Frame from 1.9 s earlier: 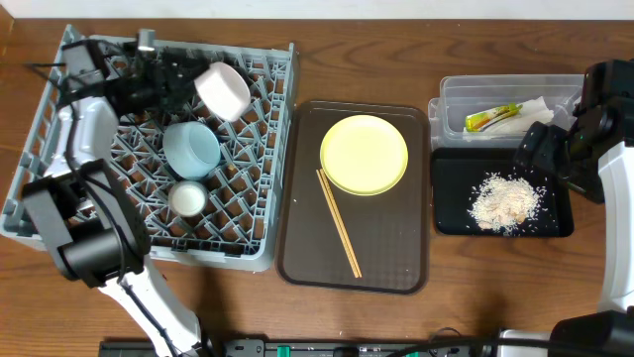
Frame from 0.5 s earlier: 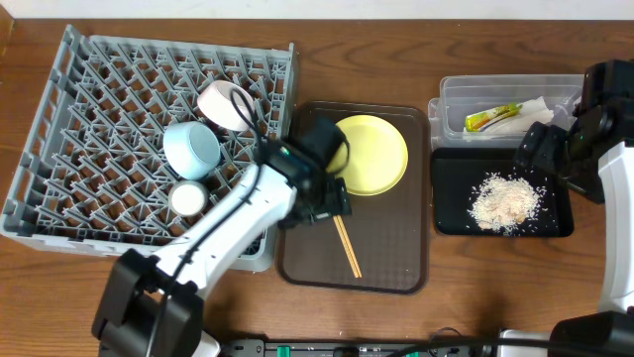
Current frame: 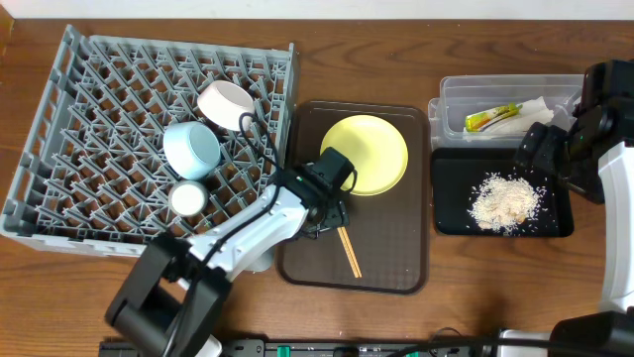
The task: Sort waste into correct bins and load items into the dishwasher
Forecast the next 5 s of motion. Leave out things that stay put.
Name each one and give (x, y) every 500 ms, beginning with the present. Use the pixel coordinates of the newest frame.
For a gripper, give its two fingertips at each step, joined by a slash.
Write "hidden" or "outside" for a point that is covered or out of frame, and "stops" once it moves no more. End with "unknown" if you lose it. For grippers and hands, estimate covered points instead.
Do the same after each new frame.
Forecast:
wooden chopstick: (337, 223) (337, 223) (337, 223) (333, 225) (322, 230) (322, 229) (315, 220) (283, 159) (271, 156) (273, 152) (274, 150)
robot's left gripper: (298, 228)/(334, 217) (296, 231)/(332, 220) (301, 225)/(337, 213) (302, 228)/(336, 217) (311, 226)/(324, 222) (315, 224)/(322, 222) (311, 210)/(313, 210) (278, 147)/(280, 147) (257, 139)/(276, 143) (292, 171)/(323, 171) (322, 218)/(349, 219)

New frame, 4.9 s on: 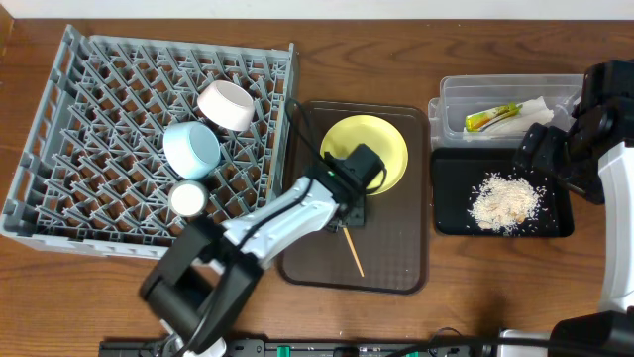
wooden chopstick: (343, 222) (322, 220) (296, 173) (271, 139) (263, 153) (263, 161) stops
yellow plate: (364, 155) (379, 150) (385, 149) (385, 149) (385, 149) (385, 149) (375, 159) (362, 172) (341, 178) (317, 148) (293, 119)
robot's left gripper: (323, 215)/(353, 215) (329, 218)/(331, 218) (305, 163)/(308, 163) (262, 122)/(265, 123) (266, 127)/(297, 134) (365, 155)/(387, 187) (368, 183)/(383, 211) (364, 211)/(369, 219) (366, 210)/(367, 212) (344, 141)/(346, 142) (300, 103)/(302, 103)

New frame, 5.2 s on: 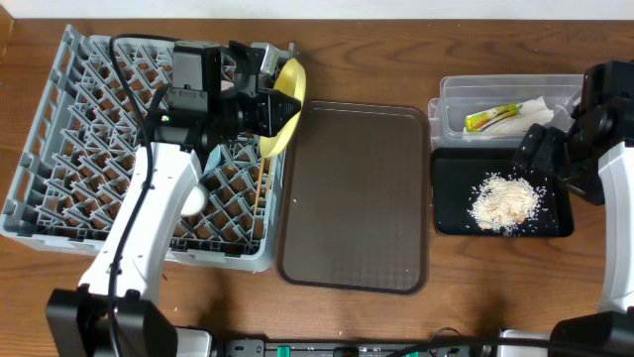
yellow plate: (283, 107) (275, 121) (271, 126) stops
robot's left gripper: (297, 104)/(298, 105) (248, 92)/(278, 92) (184, 149)/(226, 138) (177, 195)/(222, 186) (161, 216)/(214, 215) (160, 220)/(214, 220) (160, 220)/(214, 220) (160, 220)/(214, 220) (160, 220)/(214, 220) (160, 220)/(214, 220) (174, 225)/(224, 227)
robot's right gripper: (522, 162)/(576, 189) (522, 158)/(576, 186) (486, 100)/(538, 112) (481, 137)/(533, 146) (490, 201)/(549, 208) (482, 241)/(539, 249) (488, 201)/(548, 204) (468, 201)/(523, 198) (463, 204)/(517, 201) stops

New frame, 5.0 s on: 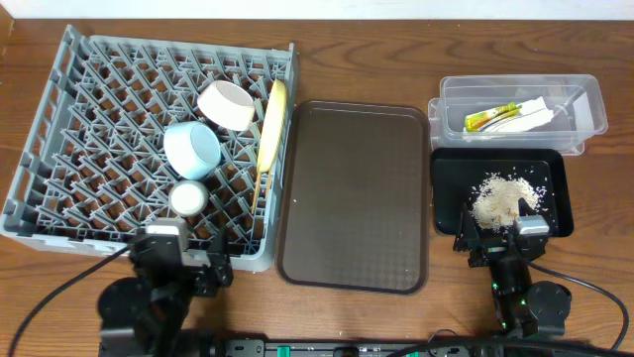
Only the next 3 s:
robot's left gripper: (174, 225)/(224, 227) (183, 194)/(231, 198) (187, 202)/(233, 205) stops

